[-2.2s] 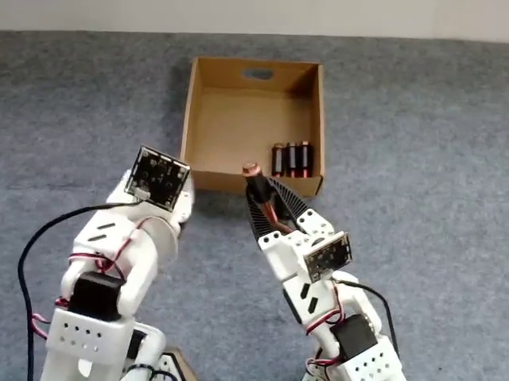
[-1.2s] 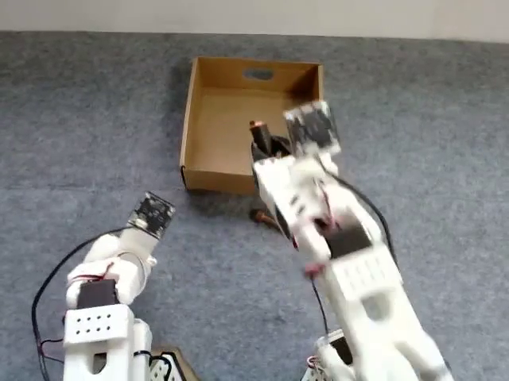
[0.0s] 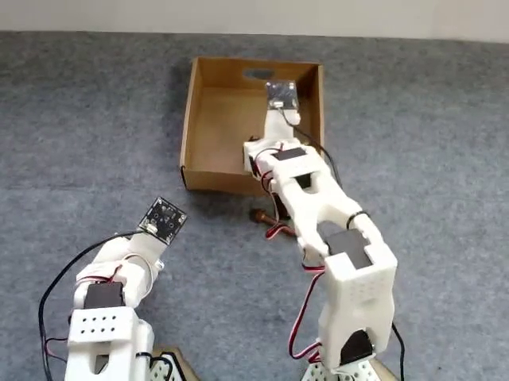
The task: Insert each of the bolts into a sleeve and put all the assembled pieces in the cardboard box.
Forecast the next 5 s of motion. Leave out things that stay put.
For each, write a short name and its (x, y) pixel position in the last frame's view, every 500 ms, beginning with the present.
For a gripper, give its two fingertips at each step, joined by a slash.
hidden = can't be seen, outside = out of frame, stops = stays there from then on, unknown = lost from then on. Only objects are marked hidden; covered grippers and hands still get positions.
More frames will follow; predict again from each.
right gripper: (249, 154)/(265, 152) (248, 156)/(266, 153) (252, 152)/(271, 150) (261, 155)/(280, 154) (273, 170)/(292, 168) (273, 194)/(293, 192) (272, 211)/(291, 208) (280, 212)/(295, 209) (302, 237)/(317, 235) (324, 273)/(339, 270) (322, 277)/(338, 273)

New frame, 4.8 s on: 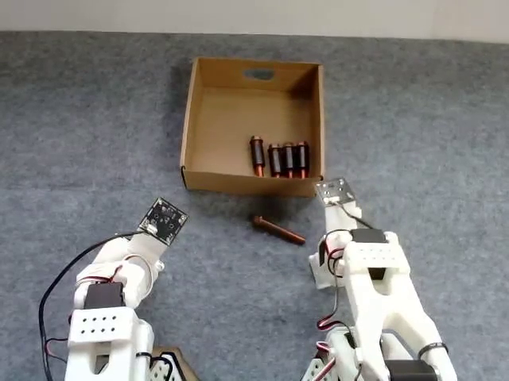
black sleeve: hidden hidden hidden hidden hidden hidden hidden hidden (353, 229) (365, 230) (375, 232)
left gripper: (145, 267)/(153, 271) (145, 267)/(153, 271) (145, 267)/(153, 271) (145, 267)/(153, 271) (145, 267)/(153, 271) (145, 267)/(153, 271) (145, 267)/(153, 271) (158, 247)/(167, 252) (172, 228)/(181, 233) (214, 228)/(228, 231) (249, 228)/(267, 229)
right gripper: (322, 278)/(337, 275) (323, 275)/(338, 271) (324, 279)/(339, 276) (326, 284)/(341, 281) (326, 286)/(341, 283) (325, 287)/(340, 283) (325, 288)/(340, 284) (334, 260)/(351, 258) (344, 231)/(361, 233) (356, 231)/(373, 235) (365, 231)/(383, 237)

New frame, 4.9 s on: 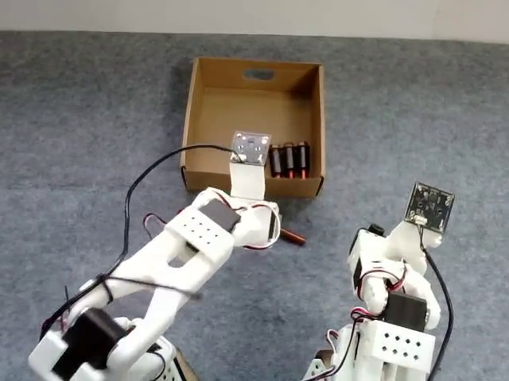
copper bolt: (278, 230) (278, 230) (281, 228) (283, 225) (286, 225) (289, 234) stops
left gripper: (248, 229)/(266, 230) (251, 227)/(274, 225) (252, 226)/(276, 223) (254, 226)/(277, 221) (254, 226)/(279, 221) (254, 230)/(280, 229) (255, 231)/(282, 230) (259, 234)/(285, 228) (264, 235)/(286, 226) (268, 236)/(286, 225) (272, 233)/(286, 223)

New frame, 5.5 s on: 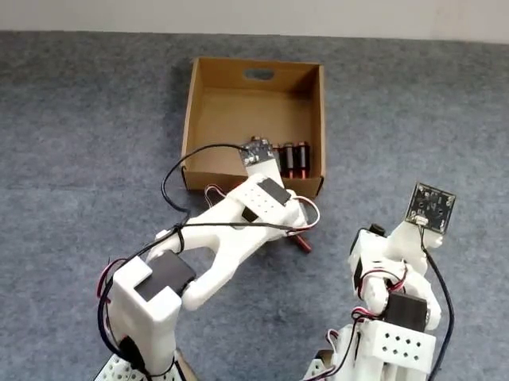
copper bolt: (289, 233) (262, 259) (210, 247) (198, 248) (199, 248) (200, 248) (202, 240) (205, 194) (219, 134) (257, 142) (282, 145)
black sleeve: (375, 232) (375, 232) (375, 232) (375, 232) (375, 232) (375, 232) (362, 227) (305, 203) (283, 186) (285, 182) hidden
left gripper: (277, 229)/(286, 221) (257, 247)/(269, 248) (212, 236)/(222, 243) (201, 237)/(211, 244) (201, 236)/(212, 243) (204, 234)/(214, 241) (206, 224)/(216, 231) (206, 177)/(218, 183) (212, 118)/(230, 121) (252, 125)/(269, 129) (278, 126)/(294, 131)
right gripper: (365, 231)/(383, 237) (365, 231)/(383, 237) (365, 231)/(383, 237) (365, 231)/(383, 237) (365, 231)/(383, 237) (365, 231)/(383, 237) (352, 226)/(370, 231) (296, 203)/(314, 200) (272, 187)/(292, 182) (274, 183)/(294, 177) (279, 178)/(299, 173)

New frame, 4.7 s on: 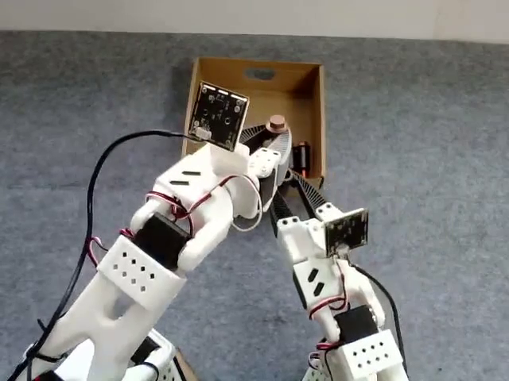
copper bolt: (273, 145) (289, 144) (284, 156) (280, 169) (276, 182) (276, 192) (282, 184) (268, 153) (246, 131) (239, 137) (239, 145)
black sleeve: (286, 180) hidden hidden hidden (275, 182) (276, 187) (283, 180) (268, 147) (244, 124) (237, 131) (238, 139)
left gripper: (268, 128)/(284, 132) (285, 125)/(301, 131) (280, 138)/(296, 144) (265, 158)/(290, 166) (249, 177)/(284, 187) (182, 191)/(213, 196) (125, 233)/(145, 234) (116, 266)/(131, 267) (118, 274)/(132, 275) stops
right gripper: (275, 181)/(295, 175) (282, 176)/(302, 171) (281, 176)/(301, 171) (274, 178)/(295, 172) (268, 180)/(289, 174) (266, 186)/(288, 181) (272, 179)/(295, 172) (257, 147)/(279, 140) (234, 126)/(253, 121) (228, 130)/(247, 126) (229, 129)/(249, 126)

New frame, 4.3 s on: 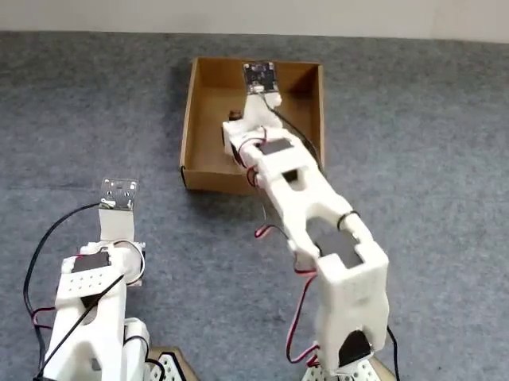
copper bolt: (239, 134) (239, 142) (239, 150) (239, 155) stops
black sleeve: (237, 128) (238, 136) (238, 144) (239, 149) stops
left gripper: (118, 274)/(132, 275) (118, 274)/(132, 275) (118, 274)/(132, 275) (118, 273)/(132, 274) (119, 271)/(133, 272) (120, 270)/(133, 271) (127, 270)/(138, 271) (142, 276)/(151, 278) (145, 281)/(155, 283) (141, 281)/(150, 282) (137, 281)/(146, 282)
right gripper: (228, 130)/(246, 126) (229, 130)/(248, 126) (229, 129)/(250, 126) (240, 138)/(262, 135) (268, 161)/(288, 158) (296, 184)/(315, 181) (305, 228)/(320, 226) (302, 256)/(315, 254) (303, 263)/(314, 261) (304, 269)/(315, 268) (305, 275)/(315, 273)

